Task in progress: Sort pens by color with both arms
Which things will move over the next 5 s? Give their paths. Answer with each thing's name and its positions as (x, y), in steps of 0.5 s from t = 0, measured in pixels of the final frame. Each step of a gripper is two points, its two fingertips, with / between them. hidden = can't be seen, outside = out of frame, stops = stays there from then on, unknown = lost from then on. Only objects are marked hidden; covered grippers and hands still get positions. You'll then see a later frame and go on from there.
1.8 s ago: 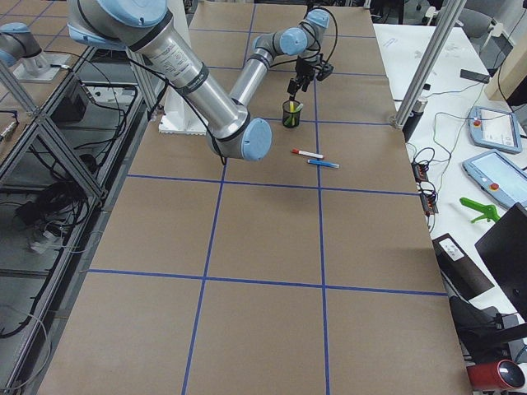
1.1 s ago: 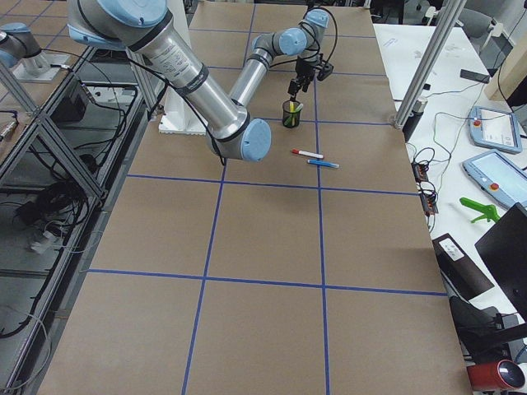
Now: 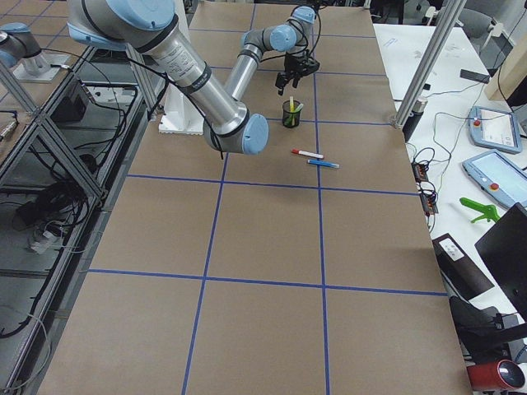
robot's right gripper: (293, 88)/(281, 95) (302, 86)/(286, 92) (311, 90)/(296, 96) (301, 91)/(287, 97) (295, 92)/(285, 97) (294, 97)/(285, 101) stops

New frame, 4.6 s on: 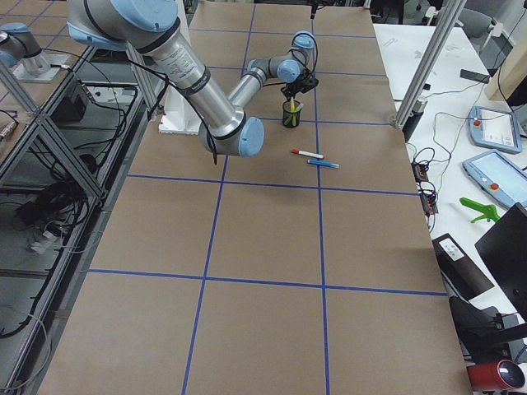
yellow highlighter pen: (292, 111) (293, 111) (293, 111) (294, 109) (294, 104) (293, 98) (297, 88) (304, 85) (313, 90) (322, 94) (321, 111)
robot's left gripper: (314, 11)/(311, 19) (314, 11)/(311, 19) (314, 11)/(311, 19) (314, 11)/(311, 19) (314, 11)/(312, 19) (314, 11)/(312, 19) (315, 11)/(312, 18) (316, 10)/(314, 18) (318, 11)/(318, 19) (317, 21)/(320, 28) (315, 36)/(319, 43)
robot's right gripper: (293, 98)/(288, 101) (291, 99)/(287, 101) (291, 96)/(288, 98) (291, 98)/(288, 99) (292, 95)/(290, 96) (289, 83)/(287, 84) (288, 70)/(285, 71) (302, 72)/(299, 75) (311, 78)/(310, 81) (306, 94)/(306, 97) (308, 121)/(308, 124)

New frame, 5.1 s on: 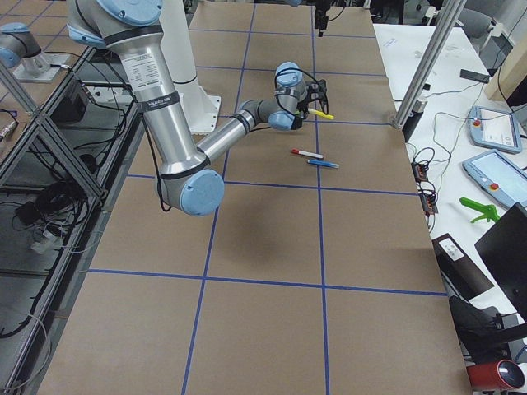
yellow highlighter pen: (321, 114) (322, 124) (323, 134) (324, 139) stops
robot's left gripper: (314, 37)/(319, 45) (308, 51)/(314, 59) (305, 61)/(312, 69) (308, 71)/(317, 80) (309, 84)/(319, 93) (299, 96)/(308, 105) (298, 102)/(304, 108) (300, 104)/(305, 109) stops
robot's right gripper: (309, 124)/(309, 128) (316, 128)/(316, 132) (316, 127)/(316, 130) (316, 123)/(314, 134) (321, 121)/(318, 140) (329, 135)/(323, 152) (328, 139)/(320, 154) (322, 133)/(315, 148) (318, 131)/(314, 148) stops

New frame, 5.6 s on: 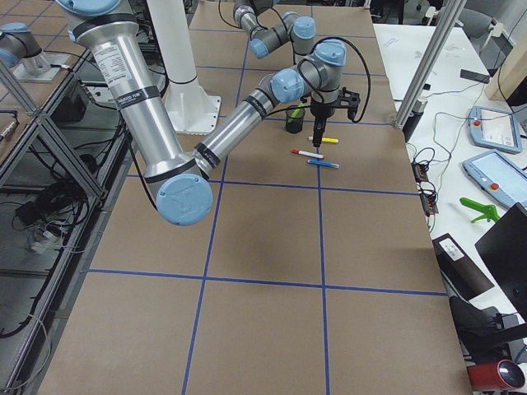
green highlighter pen: (298, 108) hidden hidden (344, 95) (341, 104) (339, 112) (335, 121) (328, 130) (324, 136) stops
robot's left gripper: (302, 98)/(304, 100) (312, 85)/(313, 87) (334, 82)/(336, 83) (345, 90)/(347, 91) (342, 98)/(343, 99) (339, 100)/(340, 100) (337, 96)/(342, 99) (338, 84)/(343, 88) (342, 64)/(346, 71) (334, 38)/(337, 47) (326, 15)/(329, 23)
robot's right gripper: (320, 127)/(316, 146) (319, 130)/(315, 148) (313, 132)/(308, 151) (313, 132)/(308, 151) (313, 132)/(308, 151) (313, 130)/(308, 149) (312, 129)/(308, 148) stops

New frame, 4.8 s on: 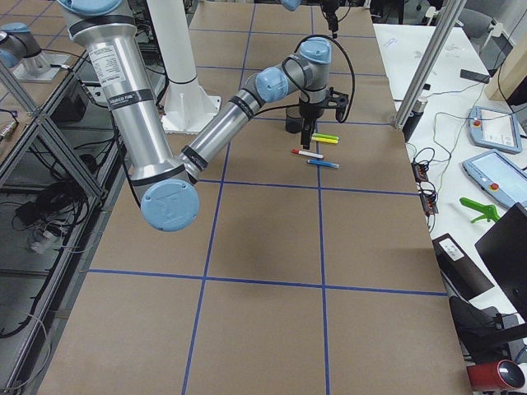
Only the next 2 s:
robot's left gripper: (329, 25)/(332, 33) (323, 5)/(324, 14) (317, 1)/(317, 9) outside/(311, 5) outside/(309, 4)
robot's right gripper: (311, 129)/(306, 148) (308, 140)/(305, 159) (314, 206)/(314, 230) (296, 243)/(294, 270) (291, 249)/(288, 277)

